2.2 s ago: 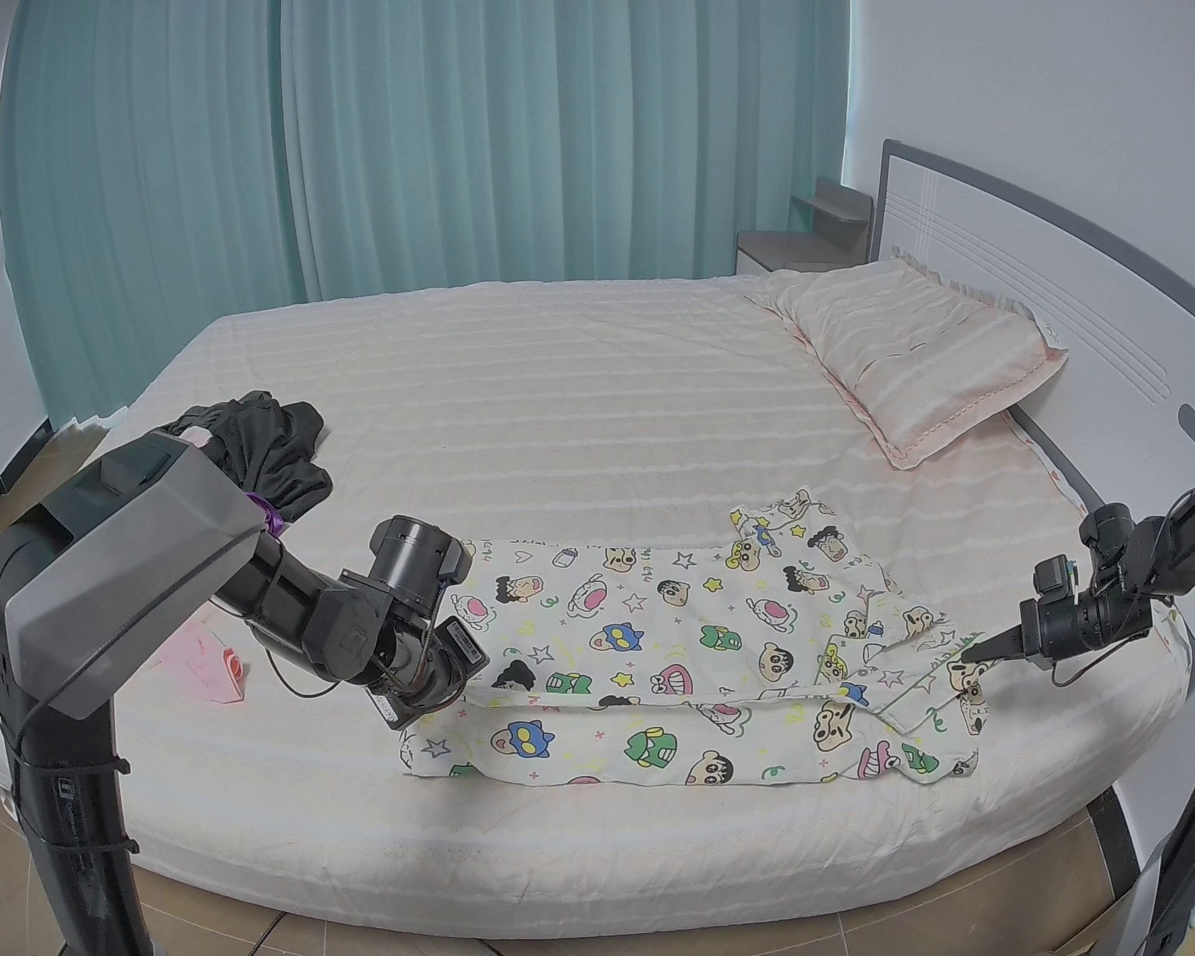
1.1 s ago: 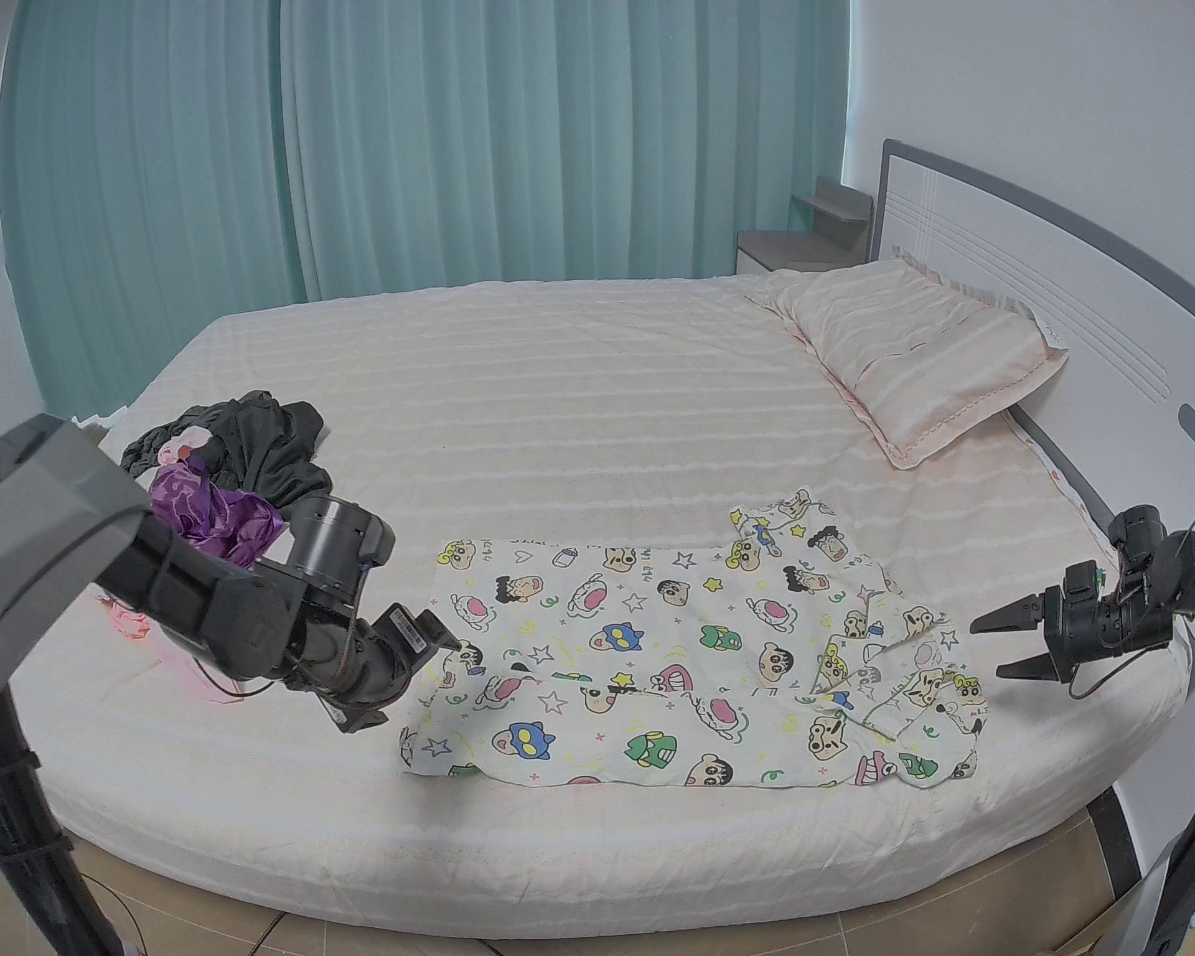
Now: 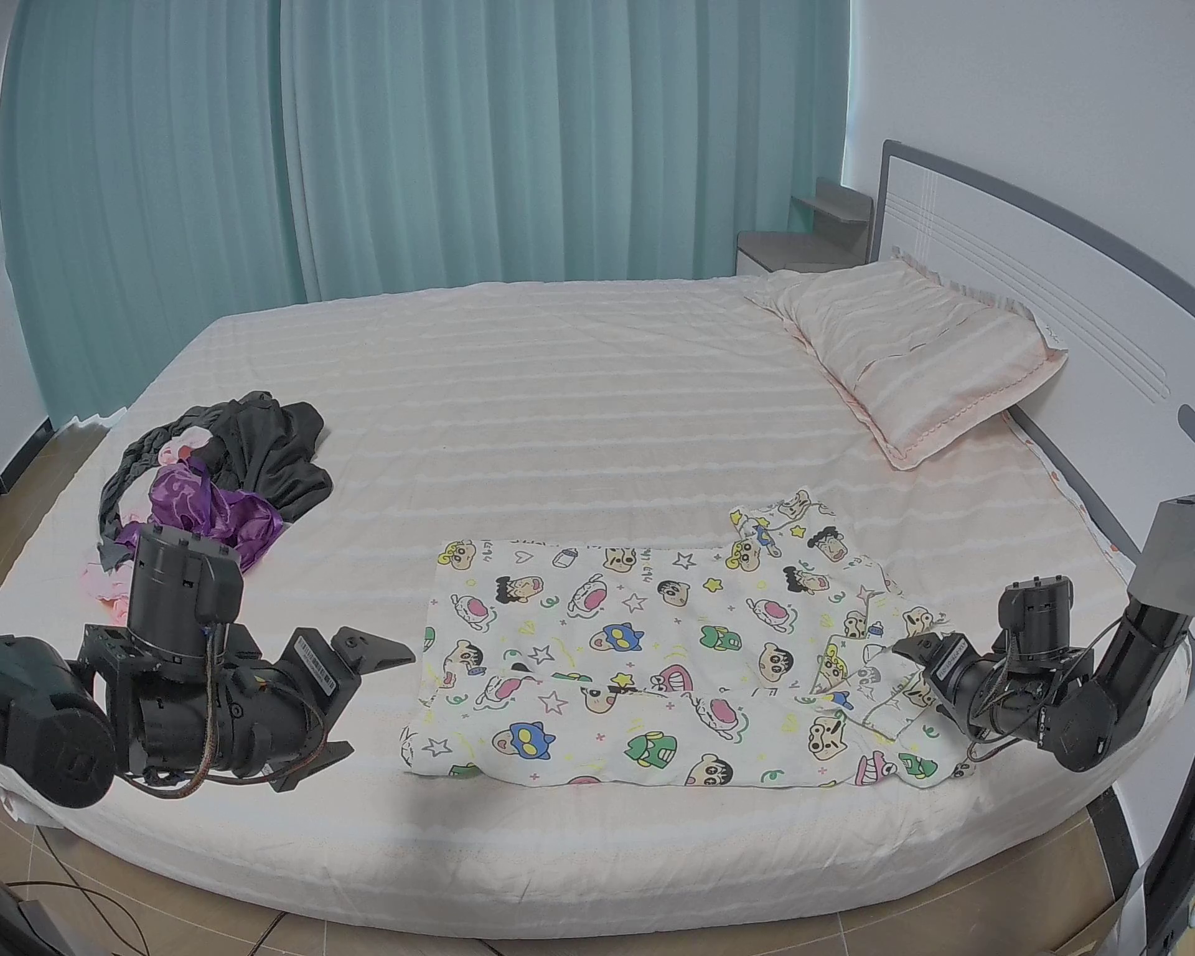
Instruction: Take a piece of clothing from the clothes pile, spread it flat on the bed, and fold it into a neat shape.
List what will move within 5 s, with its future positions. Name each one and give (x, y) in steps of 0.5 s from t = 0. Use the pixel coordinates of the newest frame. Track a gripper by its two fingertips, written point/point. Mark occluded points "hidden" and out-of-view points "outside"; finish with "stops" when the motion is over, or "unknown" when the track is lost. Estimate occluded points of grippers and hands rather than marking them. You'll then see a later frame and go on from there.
robot's left gripper: (350, 745)/(410, 659) (353, 748)/(412, 664) (355, 747)/(413, 663) (359, 751)/(417, 667) (361, 755)/(420, 672) (363, 756)/(422, 673) (363, 756)/(422, 674) (363, 756)/(423, 673) (371, 760)/(434, 679) stops
robot's right gripper: (900, 649)/(943, 705) (900, 649)/(944, 703) (927, 675)/(929, 678) (935, 672)/(937, 674) (944, 684)/(946, 686) (948, 711)/(951, 713) (936, 729)/(957, 743) (875, 711)/(939, 748) (769, 694)/(841, 729) (714, 695)/(790, 727) (710, 654)/(784, 690)

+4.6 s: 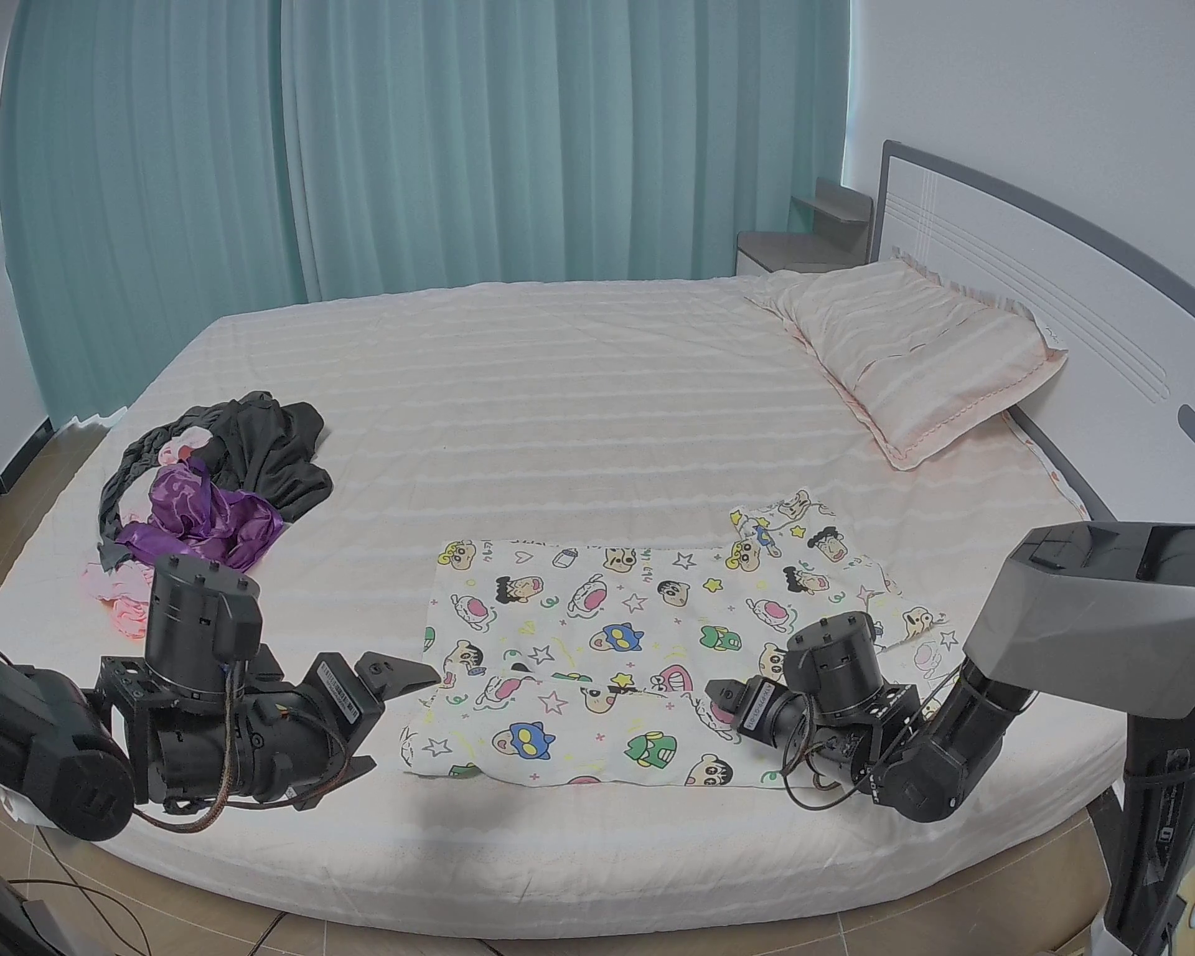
white cartoon-print pajama shirt: (691, 661) (692, 668) (693, 675) (695, 713) (695, 728) stops
robot's left gripper: (373, 759)/(435, 679) (376, 763)/(439, 683) (377, 764)/(440, 685) (377, 769)/(442, 693) (379, 798)/(465, 768) (411, 773)/(490, 756) (403, 794)/(477, 784) (396, 806)/(471, 805) (395, 811)/(469, 810) (396, 815)/(470, 814) (406, 816)/(459, 814)
robot's right gripper: (714, 685)/(789, 719) (710, 643)/(784, 679) (738, 645)/(813, 683) (815, 676)/(884, 711) (828, 703)/(898, 732) (847, 746)/(911, 772) (847, 758)/(910, 782) stops

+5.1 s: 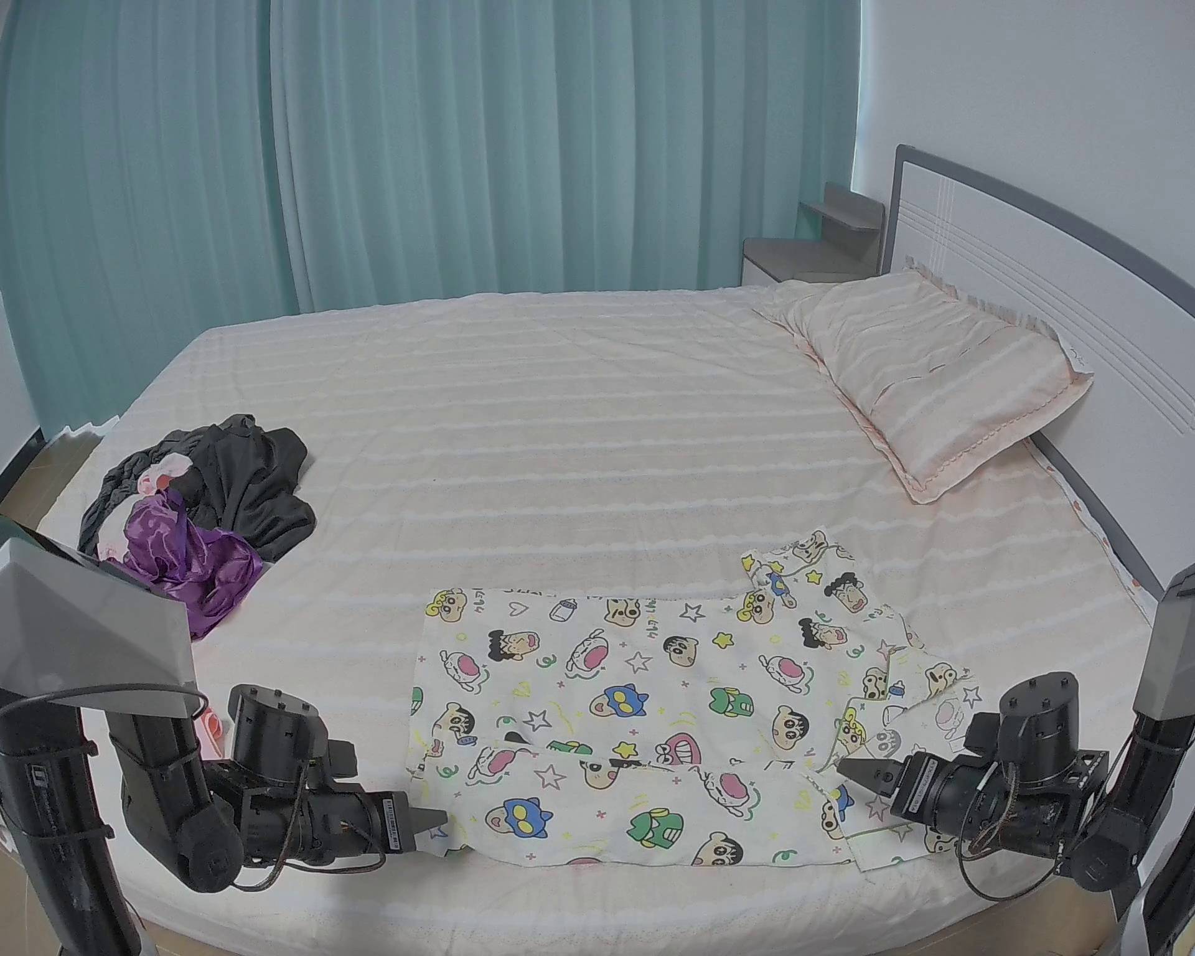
robot's left gripper: (420, 817)/(444, 815) (418, 839)/(421, 839) (416, 860)/(419, 860) (376, 858)/(452, 861) (393, 752)/(466, 731) (406, 772)/(483, 766) (416, 780)/(489, 775) (444, 790)/(447, 790) (442, 792)/(446, 792) (435, 782)/(439, 782) (427, 775)/(430, 774)
robot's right gripper: (844, 765)/(907, 789) (846, 763)/(909, 788) (846, 763)/(908, 788) (847, 762)/(909, 787) (872, 723)/(931, 746) (919, 720)/(968, 737) (931, 728)/(981, 742) (936, 754)/(983, 756) (920, 784)/(963, 783) (942, 765)/(944, 765) (943, 735)/(944, 735)

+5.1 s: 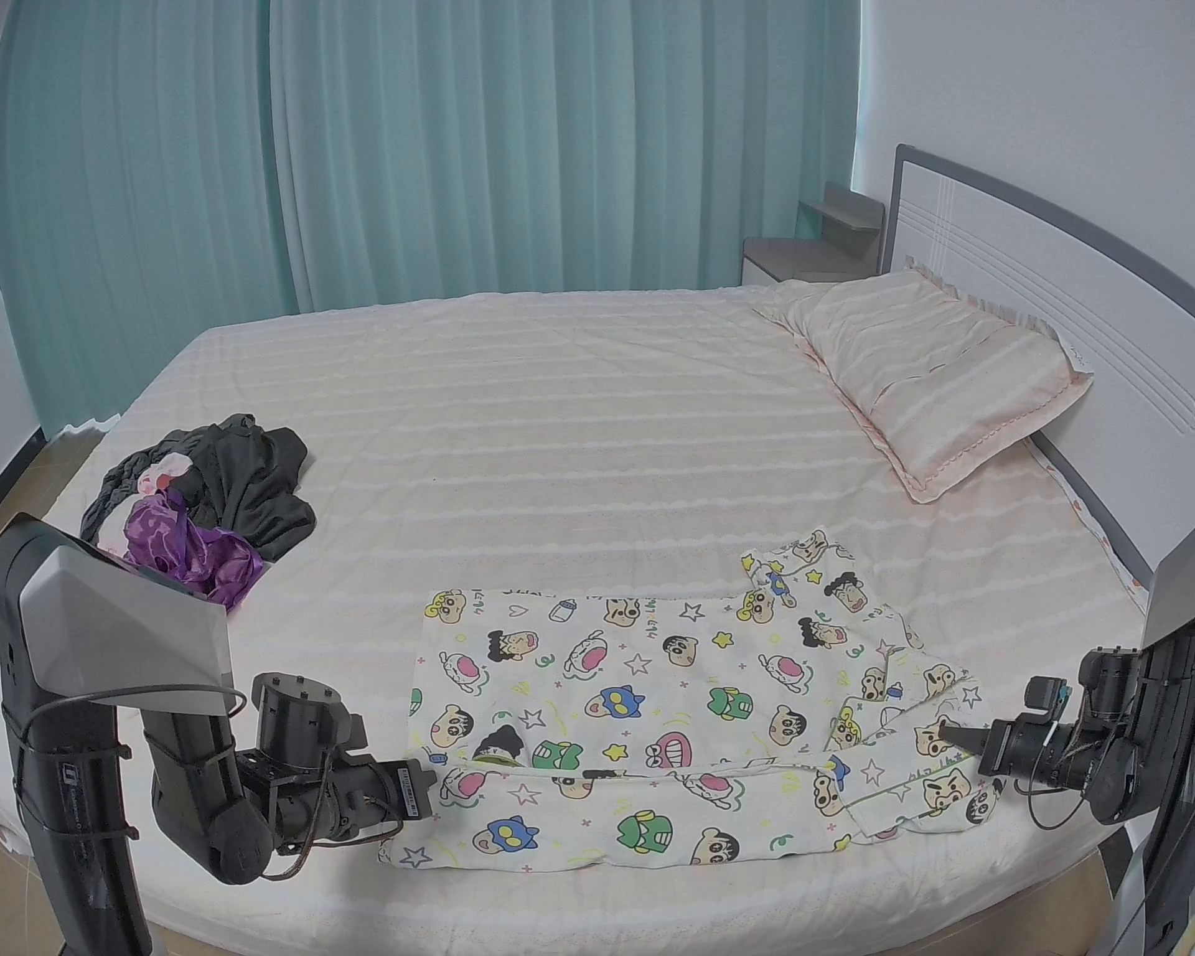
white cartoon-print pajama shirt: (693, 723) (693, 719) (693, 719) (693, 719) (693, 723) (696, 741) (682, 750) (642, 757) (633, 760) stops
robot's left gripper: (426, 774)/(429, 774) (427, 767)/(430, 767) (408, 774)/(451, 764) (367, 760)/(429, 725) (354, 750)/(410, 707) (353, 751)/(409, 707) (366, 769)/(424, 725) (359, 748)/(420, 705) (346, 632)/(412, 596) (345, 621)/(407, 594) (357, 635)/(418, 610)
robot's right gripper: (942, 731)/(944, 731) (937, 716)/(939, 717) (916, 716)/(953, 718) (930, 686)/(969, 694) (927, 681)/(968, 688) (926, 682)/(967, 689) (925, 682)/(967, 689) (922, 684)/(964, 690) (911, 683)/(954, 693) (904, 690)/(948, 705) (897, 692)/(943, 705)

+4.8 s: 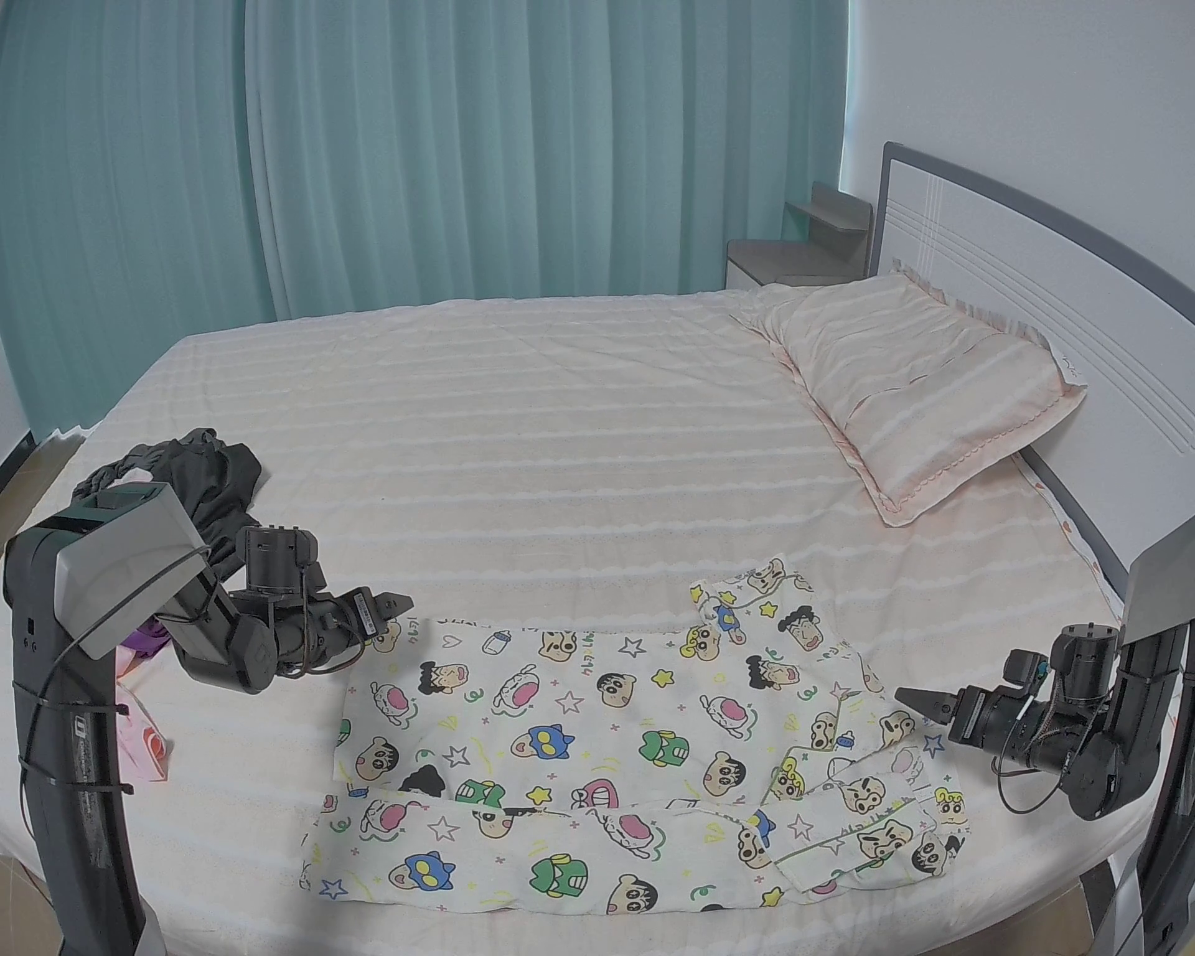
robot's left gripper: (349, 631)/(410, 604) (373, 638)/(423, 617) (388, 622)/(390, 620) (376, 623)/(378, 622) (382, 635)/(385, 634) (381, 629)/(383, 627) (366, 599)/(368, 597) (366, 594)/(369, 593) (368, 597)/(370, 596) (370, 598)/(373, 596) (363, 584)/(365, 583)
robot's right gripper: (899, 693)/(945, 707) (892, 681)/(938, 695) (864, 625)/(912, 646) (799, 593)/(852, 613) (751, 596)/(806, 614) (780, 602)/(782, 603) (800, 571)/(803, 573) (800, 590)/(805, 592) (766, 601)/(811, 624) (788, 593)/(790, 594) (808, 579)/(810, 580)

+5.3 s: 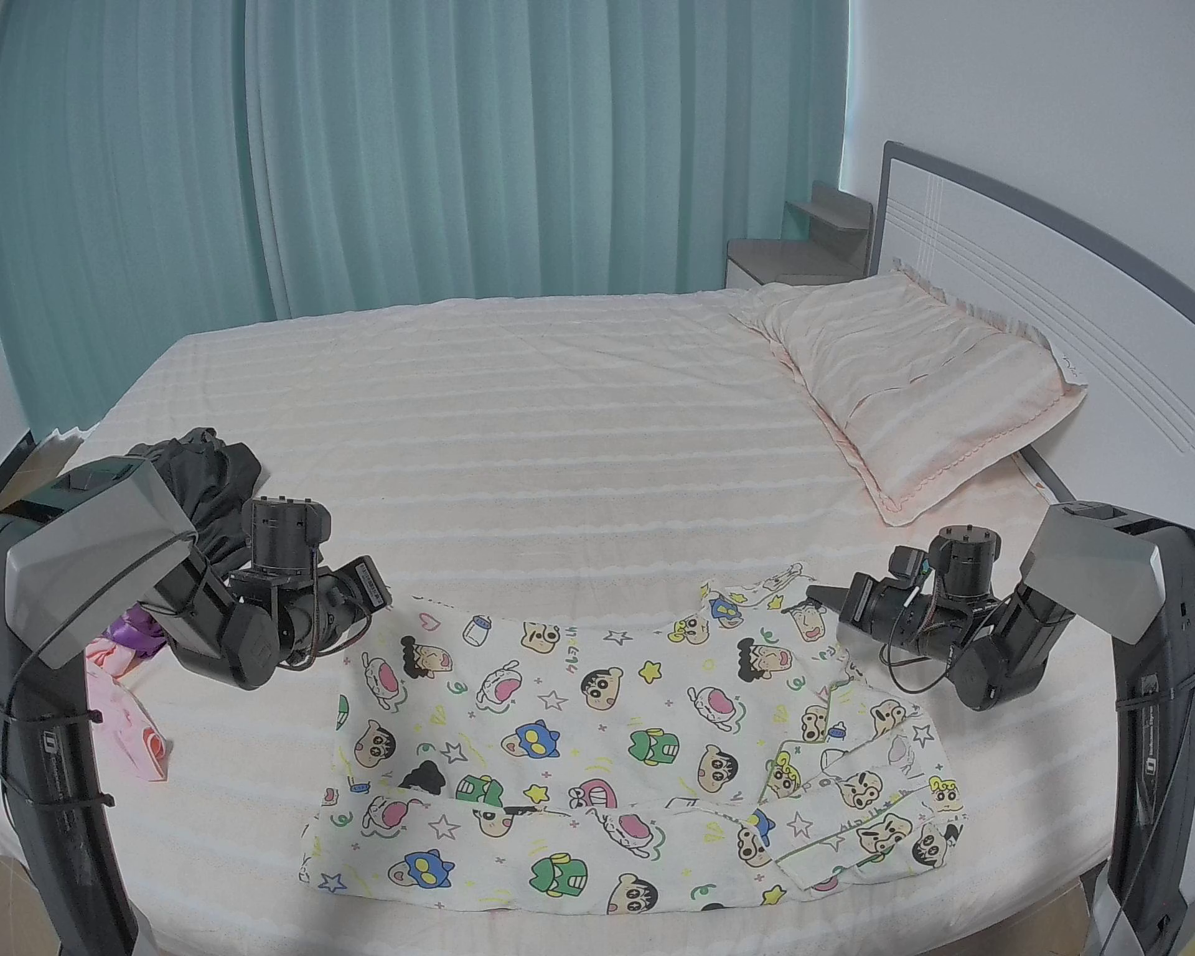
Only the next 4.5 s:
white cartoon-print pajama shirt: (633, 754) (631, 762) (633, 792) (635, 808) stops
robot's left gripper: (369, 591)/(371, 589) (361, 606)/(364, 604) (347, 672)/(350, 671) (361, 719)/(366, 717) (323, 758)/(392, 725) (313, 748)/(355, 686) (298, 742)/(329, 674) (300, 746)/(330, 678) stops
robot's right gripper: (811, 590)/(813, 591) (839, 608)/(841, 609) (872, 674)/(874, 675) (867, 789)/(870, 789) (864, 788)/(908, 784) (868, 749)/(915, 760) (850, 741)/(900, 753) (884, 748)/(887, 748) (908, 746)/(910, 747) (901, 767)/(916, 769)

